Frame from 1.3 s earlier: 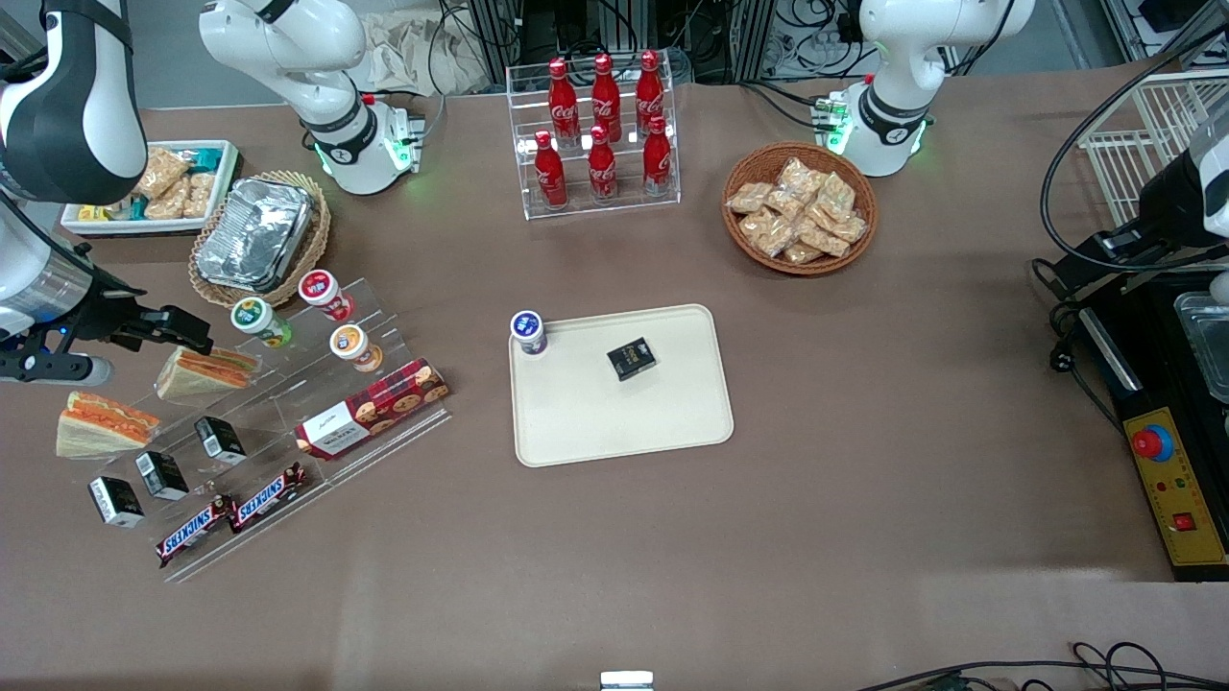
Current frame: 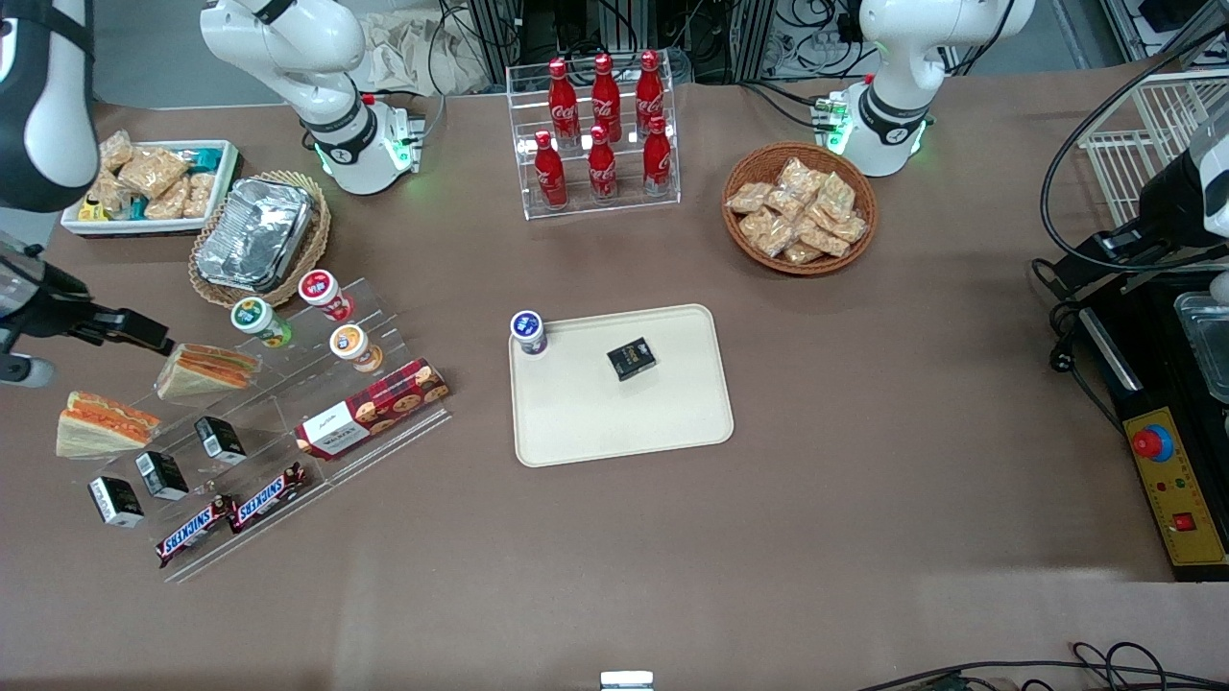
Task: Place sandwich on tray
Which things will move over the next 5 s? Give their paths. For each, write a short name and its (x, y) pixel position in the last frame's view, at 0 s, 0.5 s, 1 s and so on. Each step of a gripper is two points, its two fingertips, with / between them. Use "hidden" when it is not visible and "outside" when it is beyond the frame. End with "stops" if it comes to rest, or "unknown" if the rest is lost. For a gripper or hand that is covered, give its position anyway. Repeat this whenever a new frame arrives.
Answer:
wrapped triangular sandwich: (102, 426) (102, 426) (102, 426) (102, 426) (102, 426) (102, 426) (102, 426) (100, 428) (85, 419) (98, 425) (236, 419)
gripper: (108, 340)/(169, 349) (63, 333)/(118, 352) (58, 342)/(82, 383) (39, 366)/(54, 413) (46, 383)/(50, 431) (65, 391)/(66, 440) (81, 395)/(83, 443) (91, 404)/(92, 442) (78, 405)/(84, 415) (86, 409)/(94, 412) (211, 402)/(223, 398)

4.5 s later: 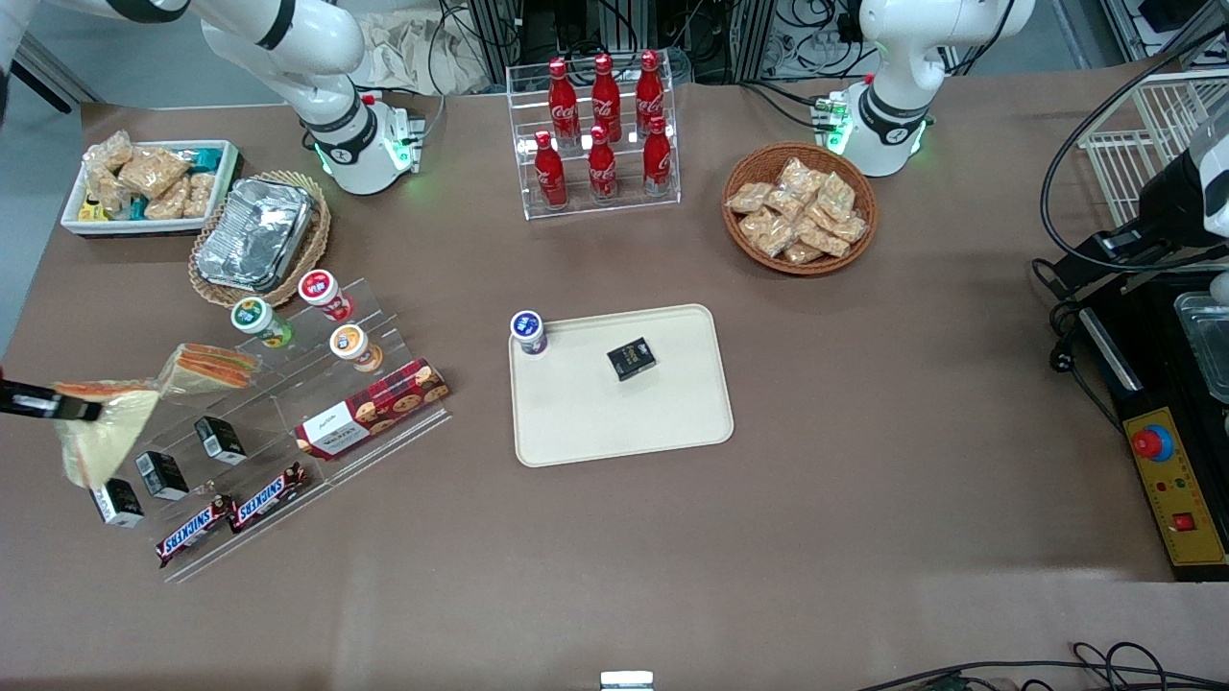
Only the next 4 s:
wrapped triangular sandwich: (100, 426) (247, 419) (393, 413) (540, 407) (583, 415) (610, 417) stops
gripper: (91, 410)/(100, 412) (225, 401)/(237, 397) (394, 391)/(404, 383) (514, 385)/(521, 377) (560, 411)/(564, 402) (591, 403)/(596, 389) (581, 425)/(604, 380) (456, 414)/(515, 385) (288, 408)/(359, 394)

